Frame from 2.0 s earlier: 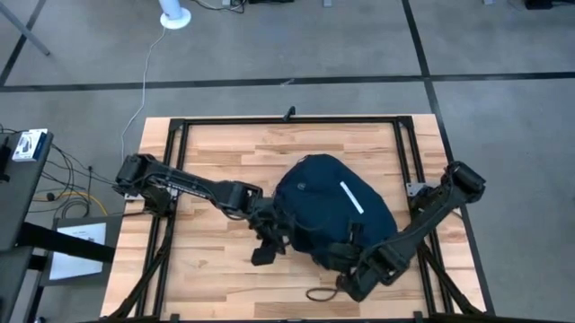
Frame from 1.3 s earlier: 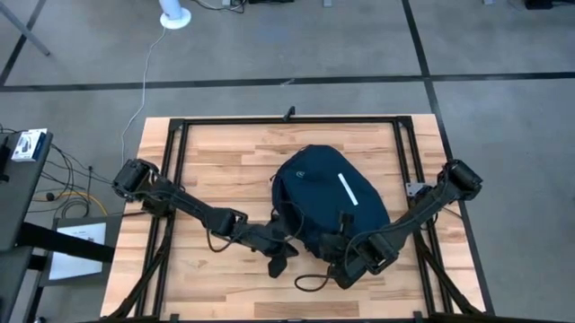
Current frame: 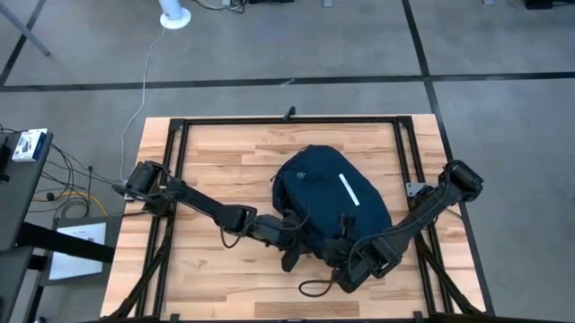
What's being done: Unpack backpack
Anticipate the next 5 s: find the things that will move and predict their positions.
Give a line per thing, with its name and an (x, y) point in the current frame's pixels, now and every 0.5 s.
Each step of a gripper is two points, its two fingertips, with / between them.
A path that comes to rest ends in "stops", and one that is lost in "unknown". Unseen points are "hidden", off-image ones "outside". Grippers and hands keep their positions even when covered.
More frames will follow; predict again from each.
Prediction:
navy blue backpack: (329, 204) (332, 205) (331, 206) (329, 211) (328, 214) (327, 215) (328, 215) (330, 215) (332, 214) (335, 221) (334, 223)
robot's left gripper: (314, 250)/(314, 251) (299, 242)/(299, 242) (287, 240)/(287, 240) (291, 243)/(291, 243) (298, 252)/(298, 252) (298, 258)/(298, 258) (299, 256)/(299, 256) (297, 254)/(297, 254) (286, 247)/(286, 247) (281, 223)/(281, 223) (267, 209)/(267, 209)
robot's right gripper: (324, 242)/(324, 242) (333, 246)/(333, 246) (335, 248)/(335, 248) (344, 253)/(344, 253) (317, 267)/(317, 254) (301, 264)/(304, 247) (302, 266)/(304, 249) (314, 255)/(314, 255) (319, 261)/(319, 261) (331, 274)/(331, 274) (334, 274)/(334, 274)

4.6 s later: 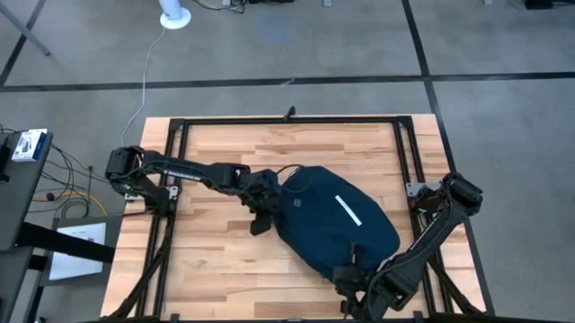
navy blue backpack: (335, 223) (334, 223) (333, 224) (332, 224) (332, 225) (332, 225) (320, 216) (295, 194) (292, 190) stops
robot's left gripper: (277, 222)/(277, 222) (267, 203)/(267, 203) (266, 196)/(268, 202) (272, 199)/(274, 207) (274, 218)/(275, 226) (270, 240)/(270, 242) (262, 225)/(262, 225) (257, 214)/(257, 214) (243, 207)/(243, 207) (235, 190)/(235, 190) (223, 196)/(223, 196)
robot's right gripper: (332, 273)/(332, 273) (335, 273)/(335, 273) (337, 271)/(337, 271) (335, 272)/(336, 267) (322, 264)/(326, 253) (376, 268)/(376, 268) (354, 243)/(354, 243) (322, 216)/(322, 216) (341, 206)/(341, 206) (350, 188)/(350, 188) (362, 190)/(362, 190)

